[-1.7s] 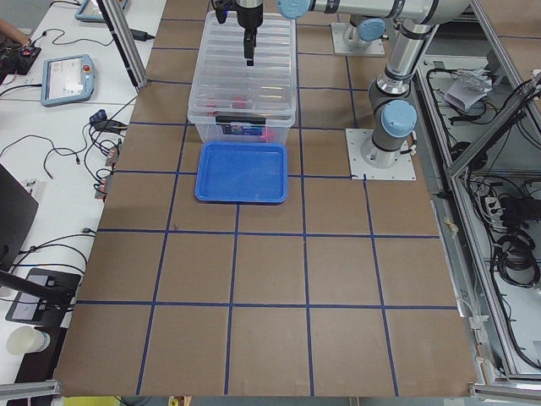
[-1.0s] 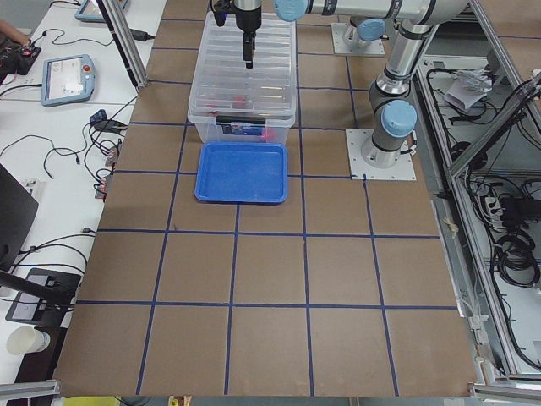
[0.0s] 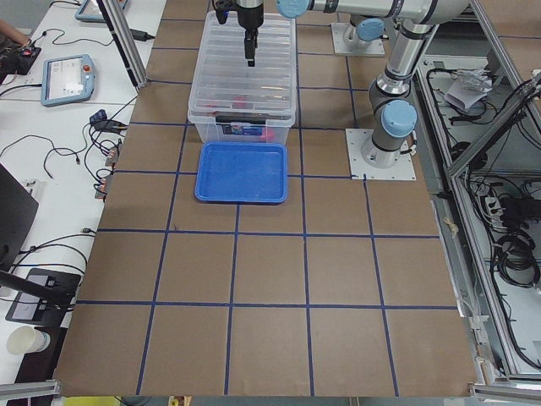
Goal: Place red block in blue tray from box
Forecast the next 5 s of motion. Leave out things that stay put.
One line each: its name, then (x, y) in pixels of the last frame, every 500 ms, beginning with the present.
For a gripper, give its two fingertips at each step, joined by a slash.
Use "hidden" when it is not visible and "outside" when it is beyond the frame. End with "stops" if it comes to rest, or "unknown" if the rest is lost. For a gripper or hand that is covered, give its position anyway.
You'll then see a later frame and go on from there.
clear plastic lid: (245, 62) (245, 60) (245, 56) (246, 47) (247, 40) (248, 34) stops
robot's left gripper: (251, 67)/(254, 50) (252, 65)/(254, 48) (252, 66)/(255, 48) (251, 68)/(253, 51) (243, 67)/(247, 50) (234, 75)/(239, 58) (224, 80)/(229, 64) (223, 90)/(226, 73) (225, 100)/(227, 83) (230, 105)/(230, 89) (233, 108)/(232, 92)
robot's right gripper: (251, 9)/outside (248, 20)/(249, 9) (249, 16)/(249, 3) (249, 10)/outside (250, 5)/outside (250, 1)/outside outside outside outside outside outside

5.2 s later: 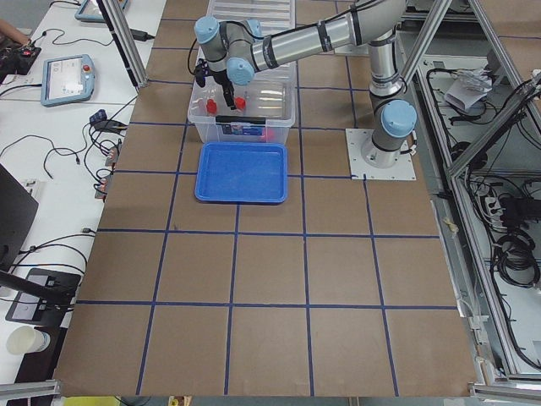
red block: hidden hidden hidden hidden hidden hidden hidden hidden hidden (222, 110) (230, 138)
robot's left gripper: (234, 109)/(232, 93) (235, 113)/(232, 97) (235, 117)/(233, 101) (237, 122)/(235, 106) (239, 126)/(238, 110) (239, 131)/(238, 114) (235, 130)/(235, 120) (231, 124)/(231, 117) (228, 105)/(227, 98) (220, 122)/(219, 115) (231, 164)/(230, 156)

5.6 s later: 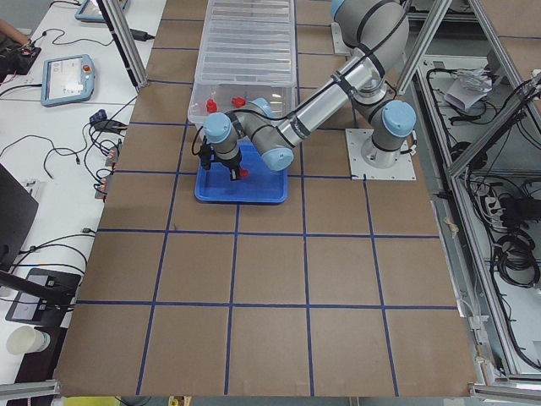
clear plastic lid: (248, 39) (247, 44) (246, 49) (246, 53) (245, 57) stops
robot's left gripper: (239, 178)/(238, 169) (236, 176)/(234, 155) (233, 135)/(233, 114) (237, 95)/(237, 76) (242, 78)/(242, 61) (247, 56)/(248, 42) (252, 47)/(253, 33) (249, 53)/(250, 36) (253, 66)/(254, 49) stops
robot's right gripper: outside (254, 5)/outside (252, 9)/outside (250, 15)/(251, 5) (250, 16)/(251, 6) (248, 17)/(249, 6) outside outside stops

